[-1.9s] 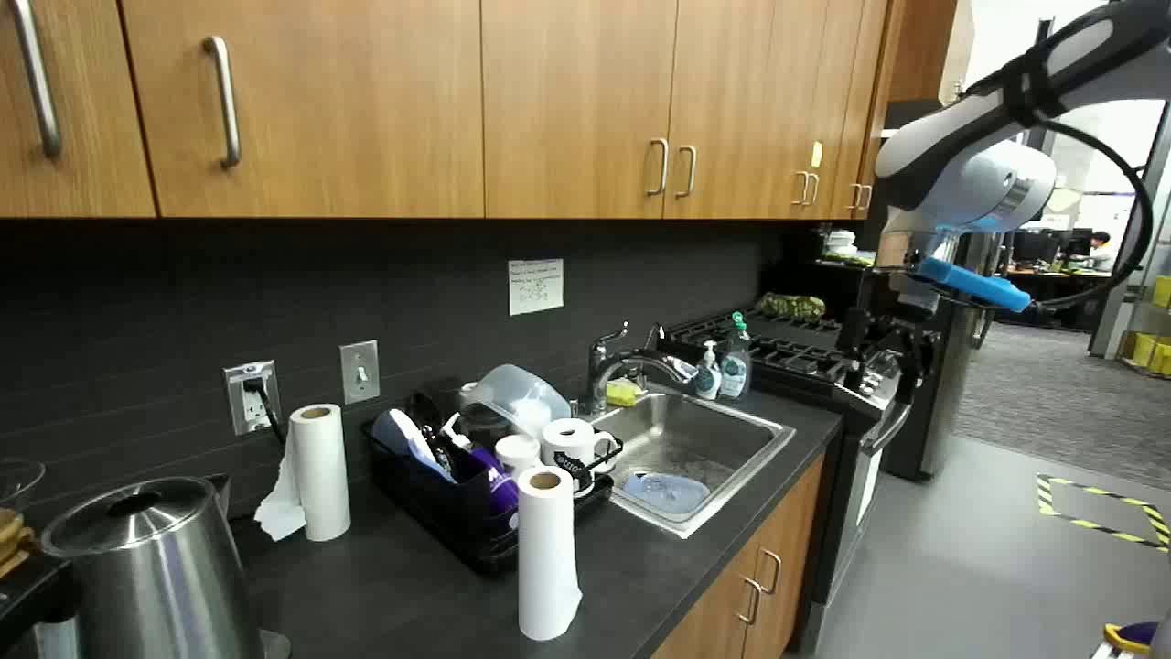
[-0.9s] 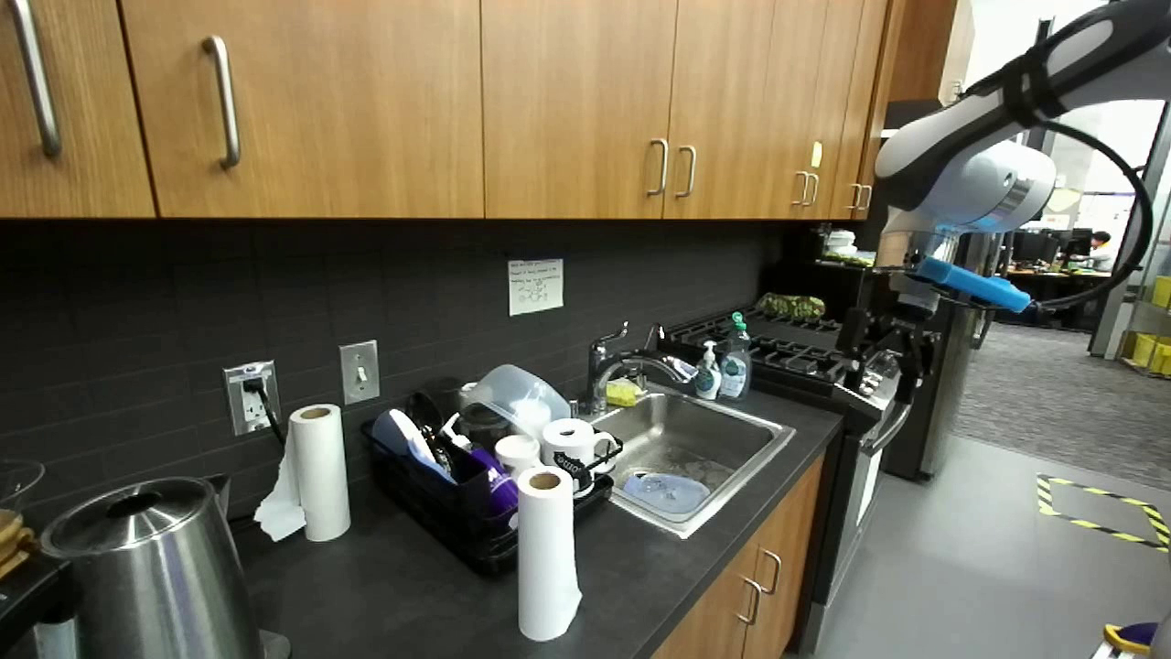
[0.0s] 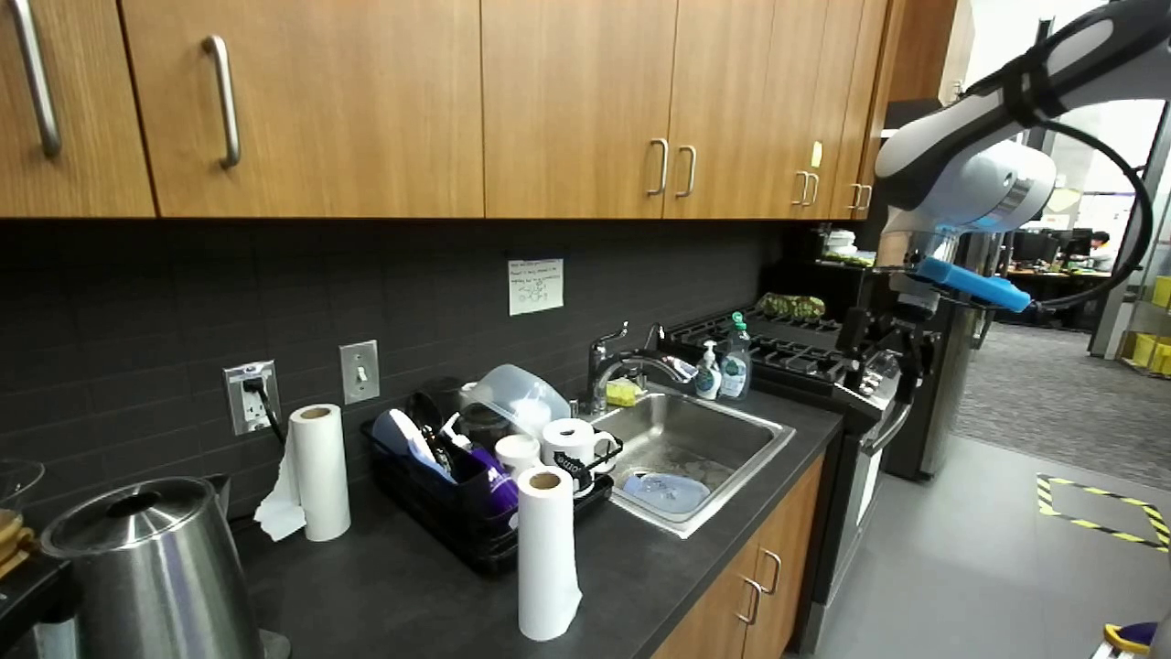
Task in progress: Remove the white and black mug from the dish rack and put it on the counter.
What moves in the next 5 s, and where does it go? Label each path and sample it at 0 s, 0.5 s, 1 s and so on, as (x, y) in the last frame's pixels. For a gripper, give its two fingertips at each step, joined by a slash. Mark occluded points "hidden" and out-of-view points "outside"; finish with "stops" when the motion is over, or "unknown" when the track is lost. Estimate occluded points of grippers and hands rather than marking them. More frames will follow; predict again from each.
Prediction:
gripper: (900, 405)/(852, 393) (900, 405)/(852, 393) (900, 405)/(852, 393) (902, 405)/(853, 393) (877, 373)/(832, 365) (824, 348)/(789, 356) (802, 329)/(786, 355) (738, 332)/(735, 364) (677, 363)/(671, 392) (651, 386)/(642, 415) (632, 388)/(625, 419)

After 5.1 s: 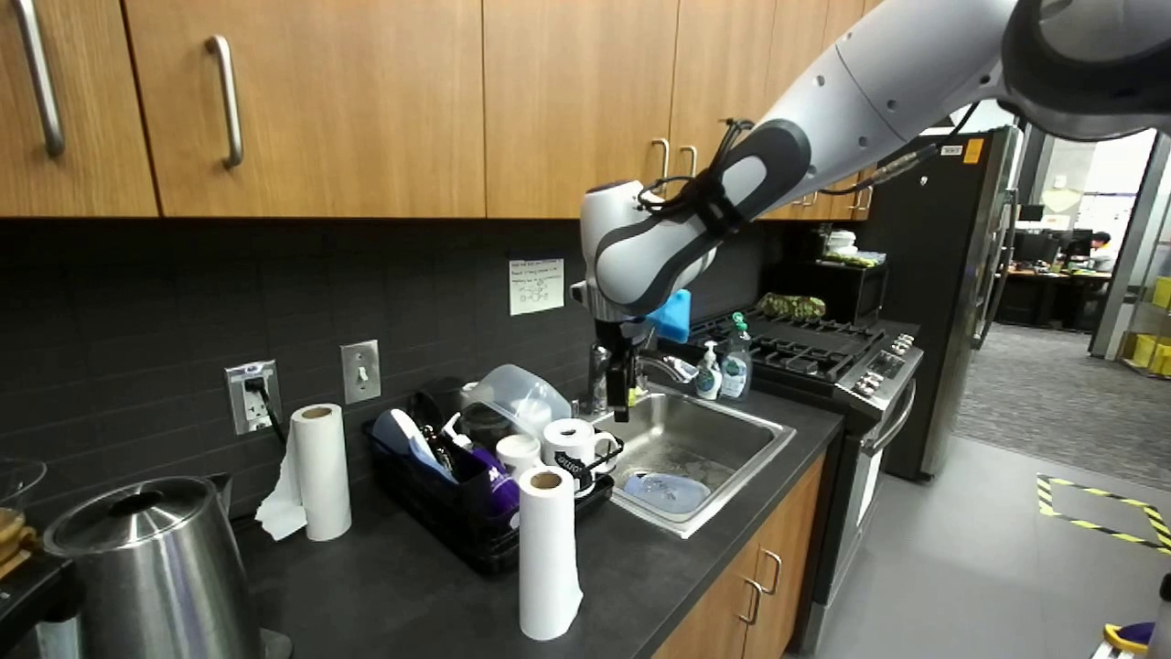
white and black mug: (573, 456) (573, 456) (573, 456) (573, 456) (574, 452) (578, 443) (589, 429) (622, 404) (654, 379) (677, 398) (699, 423)
gripper: (631, 389)/(623, 420) (620, 399)/(610, 429) (609, 419)/(596, 450) (604, 421)/(589, 452) (603, 444)/(585, 476) (602, 453)/(590, 471) (615, 419)/(611, 425) (647, 375)/(644, 380) (683, 370)/(680, 376) (721, 385)/(717, 390) (736, 410)/(731, 416)

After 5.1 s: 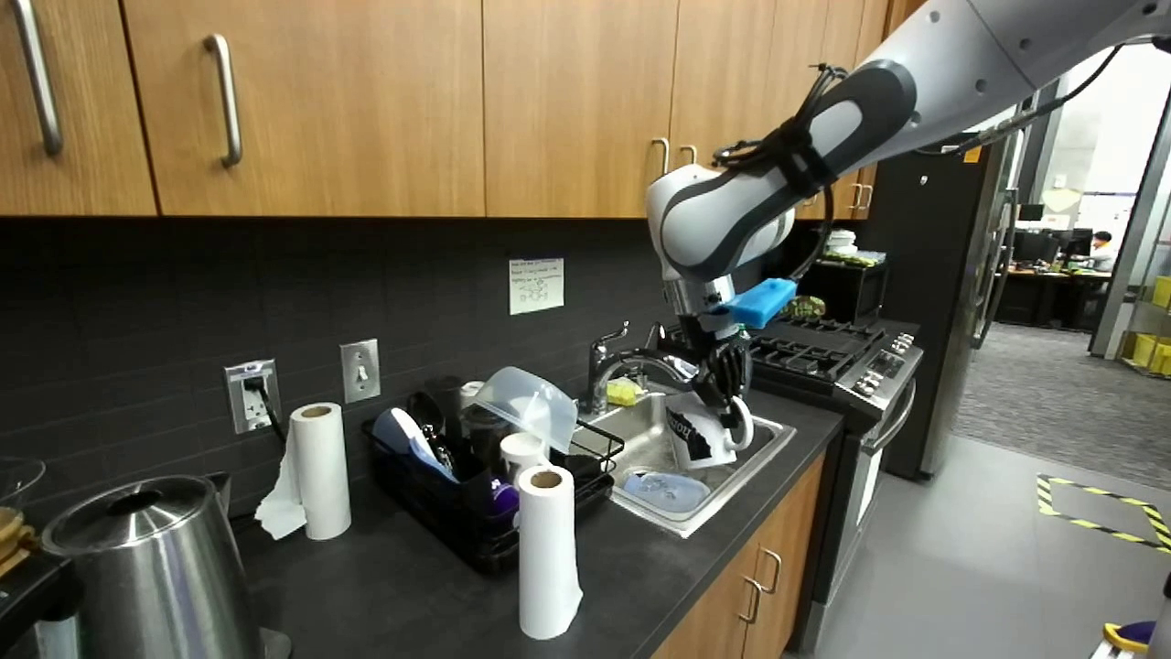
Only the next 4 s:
white and black mug: (704, 430) (689, 467) (659, 492) (657, 503) (656, 513) (655, 522) (649, 519) (639, 514) (639, 514)
gripper: (737, 421)/(733, 427) (723, 455)/(719, 462) (692, 479)/(687, 487) (688, 506)/(683, 514) (691, 508)/(686, 515) (690, 486)/(674, 509) (693, 464)/(668, 497) (695, 456)/(669, 488) (708, 431)/(681, 460)

